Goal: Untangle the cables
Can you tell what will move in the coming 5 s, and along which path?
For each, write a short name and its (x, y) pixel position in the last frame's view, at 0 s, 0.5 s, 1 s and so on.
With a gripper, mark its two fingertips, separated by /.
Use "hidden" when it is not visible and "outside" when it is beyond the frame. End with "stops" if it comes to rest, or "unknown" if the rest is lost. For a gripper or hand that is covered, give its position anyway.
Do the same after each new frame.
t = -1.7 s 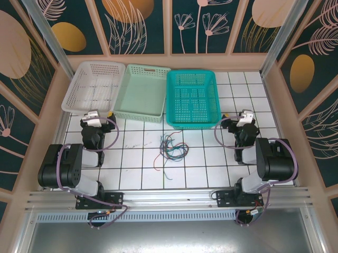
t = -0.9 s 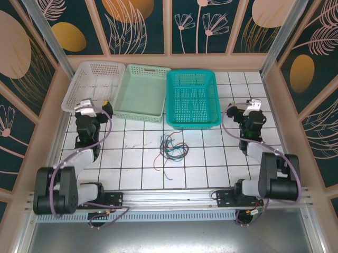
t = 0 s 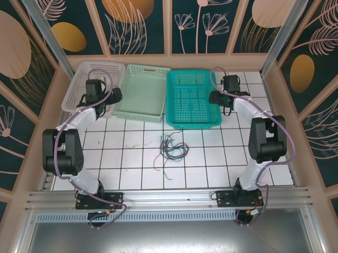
white basket: (95, 88) (99, 90) (112, 91) (118, 91) stops
light green basket: (142, 93) (147, 92) (159, 90) (166, 90) stops
teal basket: (193, 99) (200, 97) (210, 95) (214, 95) stops
red cable: (175, 146) (175, 146) (175, 146) (175, 146) (175, 146) (175, 146) (175, 146) (176, 139) (173, 132) (171, 130) (174, 134)
red cable: (167, 153) (167, 153) (167, 153) (167, 153) (167, 153) (167, 153) (167, 153) (169, 148) (167, 143) stops
green cable: (174, 150) (174, 150) (174, 150) (174, 150) (174, 150) (174, 150) (174, 150) (174, 144) (172, 140) stops
blue cable: (170, 153) (170, 153) (170, 153) (170, 153) (170, 153) (170, 153) (170, 153) (172, 149) (169, 145) (168, 145) (167, 146)
robot's left gripper: (102, 96)/(117, 92) (118, 101)/(126, 99) (136, 103)/(143, 102) (136, 104)/(150, 102) (139, 116)/(155, 117) (150, 133)/(161, 135) (149, 129)/(165, 131) (148, 126)/(164, 128) (153, 124)/(168, 127) (157, 133)/(167, 136) (158, 135)/(160, 136)
robot's right gripper: (213, 98)/(224, 100) (220, 99)/(224, 100) (236, 98)/(239, 98) (233, 88)/(246, 89) (203, 104)/(214, 104) (186, 138)/(193, 137) (184, 149)/(189, 148) (187, 140)/(187, 140) (184, 131)/(184, 131) (179, 130)/(179, 130) (184, 136)/(184, 136)

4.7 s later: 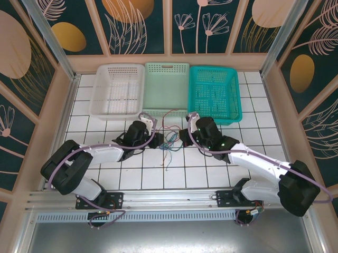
red cable: (171, 130) (175, 135) (178, 137) (180, 135) (182, 133) (183, 131) (183, 132) (182, 129) (182, 127) (186, 127) (183, 135)
red cable: (167, 141) (167, 142) (167, 140) (167, 139) (166, 138) (167, 138) (168, 138) (168, 134) (168, 132) (168, 130) (165, 130)
green cable: (171, 141) (172, 142) (172, 142) (173, 146) (173, 151) (184, 153) (187, 154) (188, 154) (188, 153) (185, 151) (178, 147)
blue cable: (168, 147) (166, 146) (163, 146) (164, 149) (165, 153) (179, 152) (182, 154) (182, 154) (181, 153) (173, 148) (163, 143)
robot's left gripper: (158, 135)/(164, 136) (158, 134)/(160, 135) (158, 133)/(160, 133) (156, 128)/(158, 128) (154, 126)/(156, 126) (150, 127)/(154, 127) (148, 125)/(158, 125) (165, 139)/(174, 143) (178, 144)/(183, 146) (164, 133)/(165, 133) (152, 131)/(153, 131)
robot's right gripper: (180, 132)/(180, 132) (188, 141)/(188, 141) (193, 145)/(193, 145) (182, 153)/(182, 153) (189, 145)/(189, 145) (199, 138)/(199, 137) (196, 138)/(196, 138) (194, 134)/(194, 134) (193, 132)/(193, 132) (201, 136)/(201, 136) (198, 144)/(198, 144)

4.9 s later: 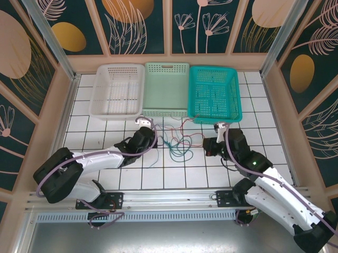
red cable: (185, 133) (171, 145) (177, 132) (182, 119) (188, 103) (191, 100) (190, 108) (187, 113) (185, 118) (185, 123) (185, 132)
red cable: (166, 129) (162, 136) (158, 133) (154, 130) (153, 129) (149, 131) (144, 132) (143, 132) stops
blue cable: (163, 143) (160, 141) (159, 141) stops
robot's left gripper: (153, 132)/(154, 132) (153, 135)/(154, 135) (155, 132)/(157, 132) (156, 134)/(157, 134) (156, 136)/(157, 136) (152, 132)/(163, 133) (138, 139)/(155, 139) (128, 141)/(146, 140) (131, 137)/(150, 136) (136, 129)/(155, 130) (137, 129)/(156, 131)
robot's right gripper: (203, 140)/(203, 140) (185, 152)/(185, 152) (183, 152)/(183, 151) (193, 135)/(193, 135) (215, 111)/(216, 111) (203, 109)/(203, 109) (202, 116)/(202, 116) (200, 117)/(200, 117) (196, 126)/(196, 126) (197, 128)/(197, 128) (191, 141)/(191, 141)

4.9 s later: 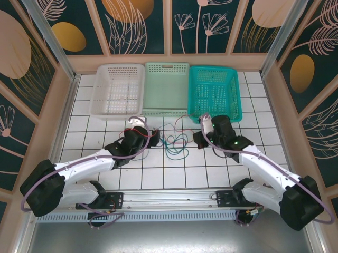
red cable: (185, 130) (184, 137) (184, 143) (184, 144) (184, 144) (184, 144) (184, 144) (187, 145) (190, 145) (194, 145) (194, 145)
red cable: (141, 133) (142, 133) (143, 134) (146, 133) (148, 131) (162, 124) (177, 121) (183, 118) (188, 115) (189, 112) (189, 110)
green cable: (176, 146) (176, 146) (176, 146) (176, 146) (176, 146) (176, 146) (176, 146) (180, 147) (184, 148) (190, 150) (190, 150)
blue cable: (156, 142) (156, 142) (156, 142) (156, 142) (156, 142) (156, 142) (160, 140) (166, 138) (172, 135) (179, 141) (179, 141)
robot's left gripper: (137, 129)/(156, 131) (137, 129)/(155, 132) (138, 130)/(156, 133) (141, 132)/(159, 135) (144, 133)/(161, 136) (144, 134)/(161, 137) (134, 137)/(153, 138) (141, 133)/(152, 134) (143, 135)/(149, 136) (148, 133)/(159, 136) (158, 135)/(169, 142)
robot's right gripper: (193, 135)/(193, 135) (188, 145)/(198, 143) (188, 132)/(199, 128) (167, 134)/(175, 126) (159, 134)/(166, 124) (168, 119)/(168, 119) (197, 108)/(197, 107) (197, 106)/(197, 106) (210, 98)/(210, 98) (205, 97)/(205, 97) (204, 96)/(204, 96)

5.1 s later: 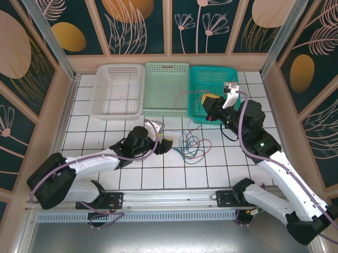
red cable: (189, 110) (189, 110) (202, 102) (215, 94) (222, 88) (222, 84) (215, 84) (210, 90) stops
robot's left gripper: (162, 134)/(172, 140) (176, 134)/(184, 142) (185, 135)/(185, 135) (176, 137)/(176, 137) (171, 139)/(171, 139) (170, 139)/(171, 139) (170, 138)/(171, 139) (170, 137)/(171, 138) (168, 135)/(169, 136) stops
robot's right gripper: (204, 96)/(204, 96) (204, 96)/(204, 96) (205, 96)/(205, 96) (235, 83)/(235, 83) (252, 77)/(252, 77) (240, 72)/(240, 72) (229, 72)/(229, 72) (218, 82)/(230, 84) (213, 92)/(227, 93) (209, 139)/(217, 142) (206, 143)/(212, 145)

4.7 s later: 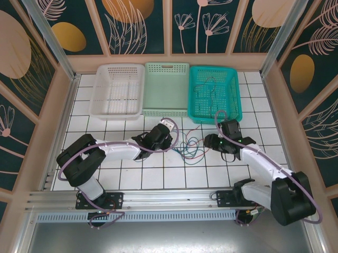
red cable: (194, 145) (193, 141) (192, 136) (190, 133) (188, 133) (181, 136) (178, 133) (174, 131) (167, 128) (172, 122) (182, 112)
blue cable: (176, 142) (174, 142) (172, 142) (166, 143) (158, 144) stops
robot's left gripper: (167, 135)/(168, 136) (166, 136)/(167, 136) (162, 135)/(164, 136) (147, 130)/(165, 135) (136, 119)/(155, 121) (163, 114)/(176, 121) (171, 117)/(175, 120) (164, 97)/(165, 97) (161, 86)/(161, 86) (148, 85)/(163, 85) (157, 103)/(169, 107)
robot's right gripper: (206, 142)/(214, 144) (207, 143)/(208, 144) (204, 132)/(205, 132) (203, 130)/(204, 130) (200, 130)/(200, 130) (192, 131)/(192, 131) (190, 131)/(190, 131) (186, 138)/(186, 137) (172, 140)/(172, 140) (182, 130)/(182, 130) (192, 122)/(192, 122)

